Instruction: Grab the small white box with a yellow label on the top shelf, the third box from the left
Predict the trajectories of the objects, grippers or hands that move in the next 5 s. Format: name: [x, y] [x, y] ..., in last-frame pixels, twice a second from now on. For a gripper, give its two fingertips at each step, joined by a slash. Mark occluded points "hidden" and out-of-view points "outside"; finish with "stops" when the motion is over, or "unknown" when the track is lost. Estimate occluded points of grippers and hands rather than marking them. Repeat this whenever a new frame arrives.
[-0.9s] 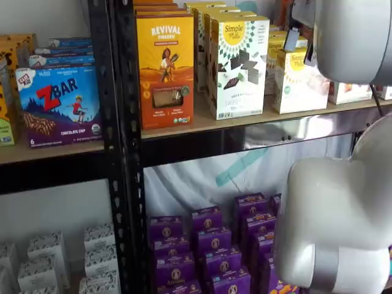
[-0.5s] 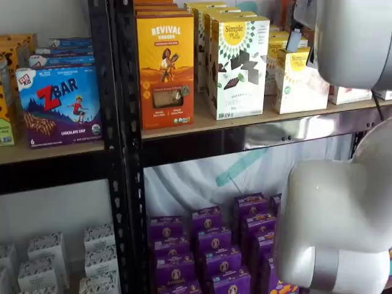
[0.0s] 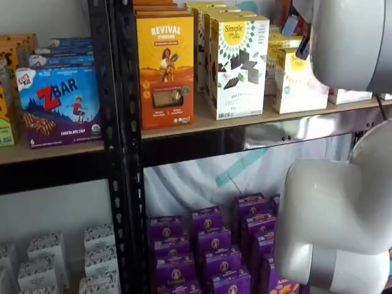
small white box with yellow label: [301, 80] [301, 80] [301, 80] [301, 80] [301, 80] [301, 80] [302, 80] [303, 80] [304, 80] [306, 80] [309, 79]
robot gripper: [286, 37]/[301, 59] [286, 40]/[301, 64] [288, 48]/[304, 70] [290, 49]/[307, 71] [289, 51]/[306, 73] [290, 53]/[304, 74] [292, 56]/[302, 75] [293, 57]/[302, 75] [294, 58]/[302, 74] [296, 58]/[304, 73] [299, 56]/[306, 72]

